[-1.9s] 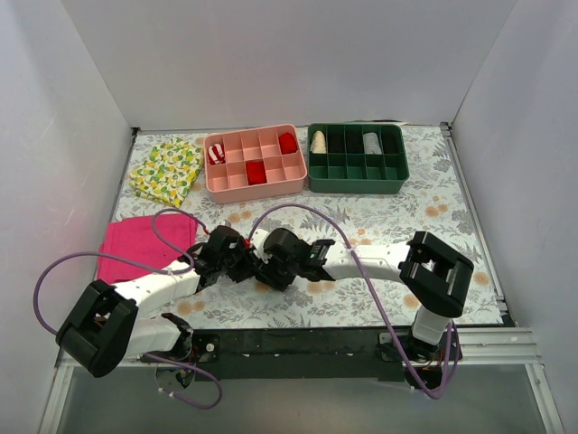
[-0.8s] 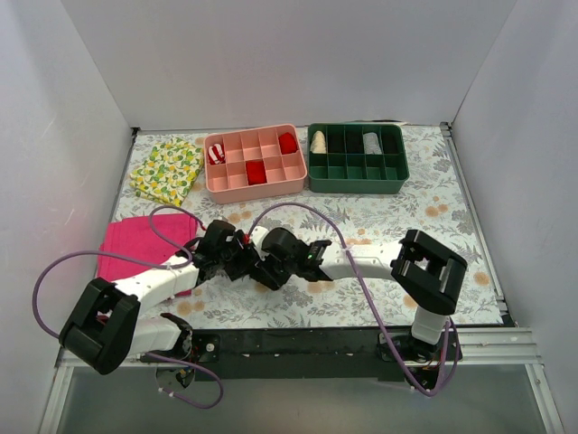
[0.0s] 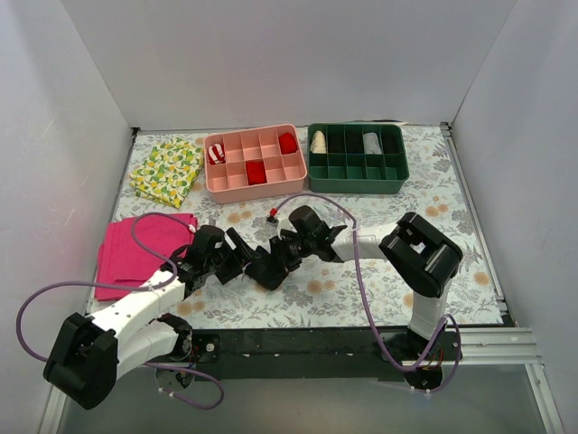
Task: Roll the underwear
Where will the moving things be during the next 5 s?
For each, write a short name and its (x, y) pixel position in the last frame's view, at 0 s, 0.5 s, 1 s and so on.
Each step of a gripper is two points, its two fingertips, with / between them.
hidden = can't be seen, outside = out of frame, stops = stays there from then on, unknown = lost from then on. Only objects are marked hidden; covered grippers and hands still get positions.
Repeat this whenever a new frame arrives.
robot's left gripper: (242, 270)/(259, 255) (242, 277)/(258, 263) (252, 271)/(265, 257) (259, 269)/(266, 262) (259, 268)/(265, 262) (259, 267)/(265, 262) (259, 268)/(265, 262) (259, 268)/(265, 262) (254, 268)/(270, 255) (243, 260)/(261, 245) (244, 266)/(260, 252)
robot's right gripper: (266, 277)/(267, 276) (271, 277)/(272, 276) (270, 277)/(271, 277) (270, 277)/(272, 277) (282, 269)/(290, 264) (279, 286)/(288, 273) (270, 287)/(279, 272) (274, 282)/(278, 277) (273, 279)/(273, 278) (273, 275)/(274, 275) (277, 274)/(278, 274)

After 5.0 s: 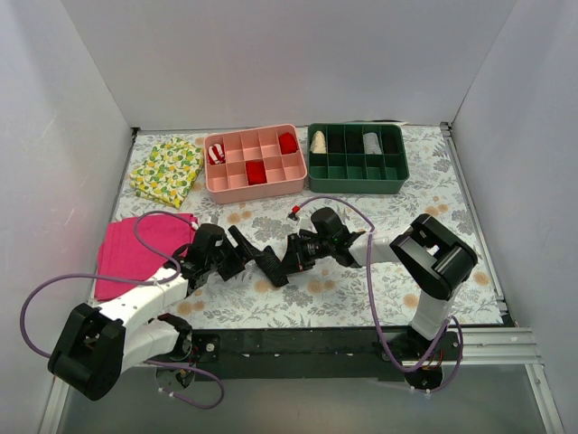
black underwear: (272, 266) (272, 266) (275, 265) (278, 265) (279, 267) (276, 269) (276, 271) (279, 273) (282, 273) stops
robot's left gripper: (244, 266)/(260, 252) (250, 263)/(265, 251) (262, 258)/(268, 253) (268, 255)/(271, 253) (269, 258)/(272, 255) (256, 264)/(271, 253) (250, 260)/(267, 248) (261, 271)/(278, 261) (268, 268)/(279, 262) (274, 265)/(283, 259) (276, 264)/(286, 258)
robot's right gripper: (277, 274)/(278, 274) (278, 274)/(279, 274) (278, 274)/(279, 274) (280, 271)/(288, 265) (280, 271)/(285, 266) (278, 274)/(279, 274) (281, 274)/(281, 274) (282, 274)/(282, 274) (284, 274)/(285, 274) (292, 273)/(300, 266) (283, 280)/(298, 262)

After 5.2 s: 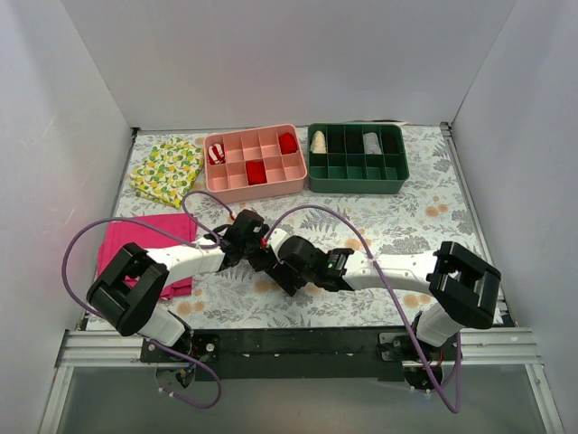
black underwear: (285, 272) (285, 272) (285, 272) (287, 271) (297, 263) (319, 236) (354, 194) (383, 167) (392, 160) (393, 163) (391, 165)
robot's left gripper: (276, 264)/(286, 257) (278, 263)/(288, 257) (278, 263)/(287, 258) (272, 262)/(285, 255) (250, 239)/(272, 224) (246, 237)/(269, 222) (247, 239)/(272, 224) (251, 234)/(276, 221) stops
robot's right gripper: (282, 282)/(296, 263) (283, 280)/(298, 262) (285, 278)/(298, 264) (287, 274)/(292, 268) (304, 270)/(310, 266) (329, 243)/(336, 239) (361, 195)/(369, 193) (393, 161)/(401, 159) (400, 156)/(407, 154) (403, 163)/(410, 160) (397, 170)/(404, 167)

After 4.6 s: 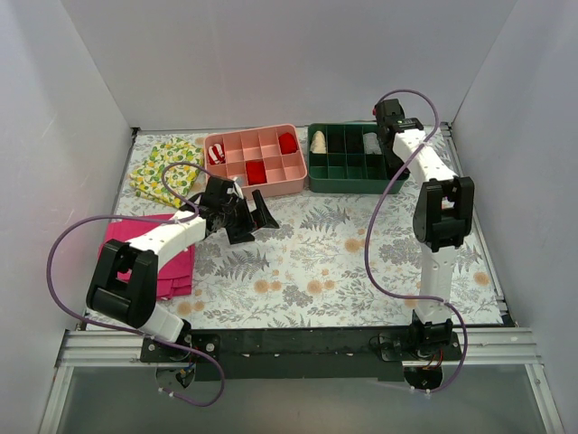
robot's right gripper: (402, 165)/(409, 162) (396, 172)/(402, 169) (394, 178)/(401, 176) (393, 177)/(403, 175) (388, 174)/(405, 171) (393, 170)/(401, 169) (396, 169)/(400, 169) (395, 175)/(395, 175) (398, 163)/(398, 163) (398, 152)/(398, 152) (390, 161)/(390, 161)

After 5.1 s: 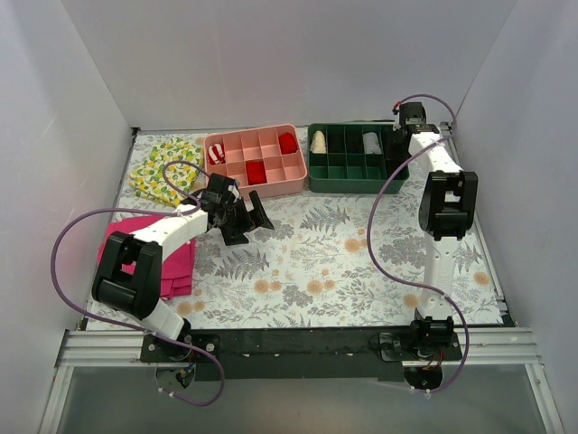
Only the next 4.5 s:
robot's left gripper: (248, 241)/(273, 227) (248, 240)/(273, 226) (247, 238)/(273, 224) (246, 237)/(271, 223) (245, 234)/(271, 221) (245, 234)/(271, 221) (245, 232)/(270, 219) (240, 223)/(266, 212) (235, 220)/(261, 209) (226, 222)/(254, 212)
robot's right gripper: (390, 161)/(390, 161) (393, 142)/(393, 142) (395, 165)/(395, 165) (395, 163)/(395, 163) (396, 164)/(396, 164) (395, 163)/(395, 163) (397, 149)/(397, 149) (393, 180)/(404, 180) (387, 207)/(400, 208) (366, 237)/(380, 235)

